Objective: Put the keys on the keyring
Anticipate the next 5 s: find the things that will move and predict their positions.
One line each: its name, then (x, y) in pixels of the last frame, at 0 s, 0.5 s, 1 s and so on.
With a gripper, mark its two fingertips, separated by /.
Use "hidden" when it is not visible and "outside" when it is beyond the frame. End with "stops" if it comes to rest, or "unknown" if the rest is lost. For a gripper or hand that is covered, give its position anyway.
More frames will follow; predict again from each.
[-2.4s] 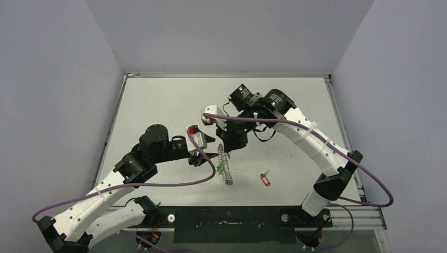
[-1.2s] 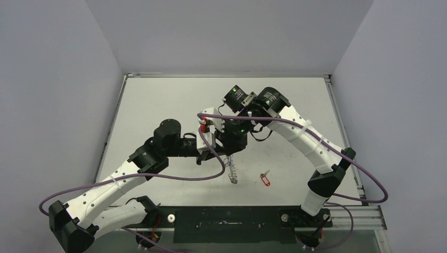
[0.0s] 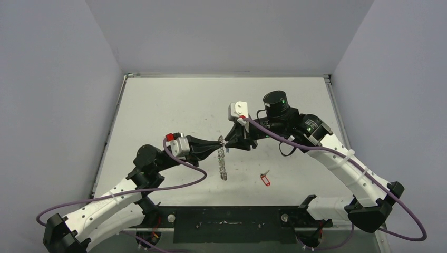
large metal keyring disc: (222, 159) (224, 158) (222, 157) (220, 157) (220, 158) (219, 158) (215, 165) (213, 169) stops
key with green tag: hidden hidden hidden (228, 159) (225, 160) (225, 157) hidden hidden (207, 169) stops
key with yellow tag: hidden (217, 166) hidden hidden hidden hidden hidden (199, 176) stops
robot's left gripper: (221, 142)/(222, 144) (221, 141)/(221, 143) (221, 141)/(221, 143) (220, 140)/(221, 142) (220, 140)/(221, 142) (214, 144)/(215, 146) (210, 158)/(211, 160) (220, 149)/(224, 156) (200, 133)/(218, 144) (175, 158)/(194, 157) (179, 171)/(200, 169)
robot's right gripper: (225, 145)/(225, 139) (226, 146)/(225, 144) (224, 149)/(224, 143) (226, 146)/(226, 138) (223, 143)/(223, 138) (228, 151)/(235, 127) (232, 138)/(248, 120) (238, 136)/(258, 128) (243, 145)/(264, 139) (235, 164)/(250, 157) (225, 170)/(236, 164)

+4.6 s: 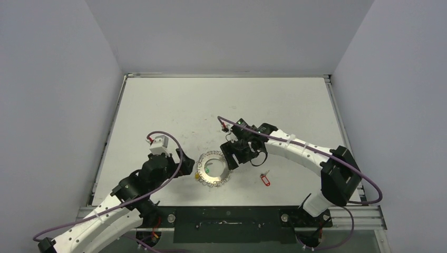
large metal keyring disc: (213, 168) (213, 168) (211, 168) (211, 167) (212, 167) (213, 166) (213, 166) (211, 166) (211, 168) (220, 167) (231, 167)
key with green tag: (208, 168) (208, 168) (205, 168) (205, 168) (205, 168) (206, 167) (206, 166) (205, 167) (205, 167) (213, 166) (224, 165)
key with yellow tag: (198, 176) (198, 176) (198, 176) (198, 176) (198, 176) (198, 176) (198, 176) (197, 176) (196, 176) (203, 175) (213, 173)
robot's left gripper: (174, 163)/(194, 161) (183, 168)/(203, 166) (182, 164)/(201, 158) (182, 168)/(200, 160) (190, 172)/(201, 166) (196, 172)/(202, 169) (192, 172)/(201, 169) (189, 168)/(196, 164) (190, 166)/(195, 163) (200, 170)/(204, 168) (206, 164)/(213, 162)
robot's right gripper: (231, 169)/(244, 161) (224, 170)/(234, 165) (229, 172)/(231, 172) (228, 163)/(234, 160) (225, 166)/(231, 165) (231, 171)/(232, 170) (236, 164)/(243, 162) (226, 163)/(230, 162) (233, 176)/(234, 175) (229, 168)/(237, 166) (234, 157)/(244, 156)

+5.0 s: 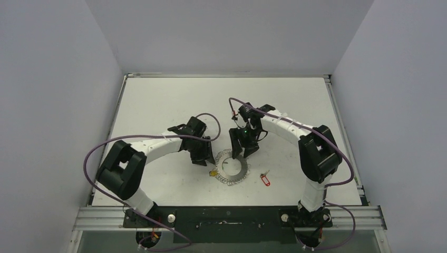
robot's left gripper: (206, 164)/(214, 162) (185, 158)/(194, 154) (186, 164)/(195, 159) (192, 160)/(198, 156) (201, 161)/(206, 157) (201, 160)/(206, 157) (200, 160)/(206, 156) (203, 161)/(207, 158) (206, 161)/(211, 158) (209, 159)/(213, 157) (217, 158)/(221, 156)
robot's right gripper: (234, 158)/(244, 157) (226, 146)/(234, 145) (214, 164)/(217, 163) (214, 160)/(218, 159) (215, 160)/(219, 158) (213, 160)/(216, 159) (215, 161)/(219, 160) (217, 158)/(218, 158) (218, 160)/(222, 159) (217, 160)/(220, 160) (222, 164)/(225, 164)

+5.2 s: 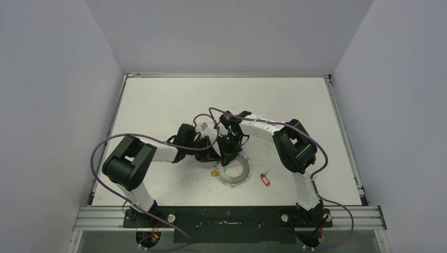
robot's left gripper: (218, 159)/(220, 158) (212, 160)/(217, 159) (213, 163)/(216, 162) (213, 161)/(215, 161) (209, 162)/(211, 161) (204, 159)/(207, 159) (208, 162)/(212, 162) (211, 159)/(218, 161) (200, 152)/(209, 155) (196, 156)/(205, 157) (196, 156)/(205, 158)
robot's right gripper: (223, 165)/(225, 165) (222, 165)/(224, 164) (218, 161)/(221, 160) (217, 162)/(220, 161) (214, 163)/(218, 162) (214, 165)/(216, 164) (219, 164)/(223, 163) (244, 169)/(254, 165) (243, 167)/(244, 166) (240, 160)/(246, 157) (248, 170)/(249, 169)

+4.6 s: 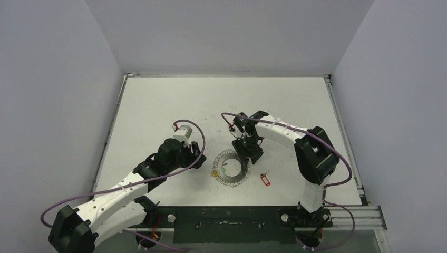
robot's left gripper: (196, 156)/(205, 157) (196, 156)/(205, 157) (196, 159)/(206, 159) (199, 161)/(209, 161) (208, 152)/(217, 153) (210, 150)/(219, 151) (229, 149)/(235, 151) (240, 153)/(244, 157) (242, 153)/(244, 158) (244, 153)/(244, 157) (244, 156)/(244, 162)
robot's right gripper: (245, 167)/(253, 163) (244, 167)/(246, 167) (242, 159)/(250, 158) (242, 155)/(249, 156) (243, 155)/(248, 155) (244, 157)/(247, 158) (246, 147)/(252, 148) (252, 152)/(256, 153) (255, 153)/(259, 154) stops

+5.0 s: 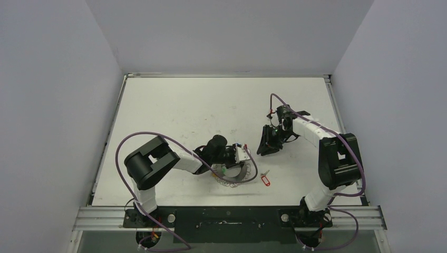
large metal keyring disc: (232, 168) (232, 166) (232, 166) (231, 166) (230, 167) (226, 169) (222, 171) (221, 171) (229, 166) (236, 160) (236, 159)
key with green tag: (224, 168) (224, 168) (224, 168) (224, 167) (223, 167) (219, 168) (215, 169) (214, 169) (222, 163) (231, 154) (232, 154)
key with yellow tag: (215, 174) (215, 174) (215, 174) (215, 174) (214, 175) (210, 177) (206, 178) (205, 180) (213, 169) (221, 154) (222, 152)
robot's left gripper: (244, 156)/(245, 161) (243, 155)/(244, 158) (240, 151)/(241, 157) (216, 131)/(224, 138) (203, 156)/(211, 157) (204, 162)/(210, 163) (199, 165)/(207, 165) (198, 174)/(205, 174) (210, 167)/(212, 167) (209, 138)/(213, 140) (213, 149)/(219, 152)
robot's right gripper: (258, 153)/(262, 154) (258, 153)/(262, 155) (258, 153)/(262, 155) (243, 148)/(250, 149) (236, 153)/(241, 152) (244, 175)/(245, 176) (229, 162)/(230, 163) (235, 147)/(242, 150) (236, 167)/(239, 167) (236, 157)/(244, 158) (250, 155)/(259, 154)

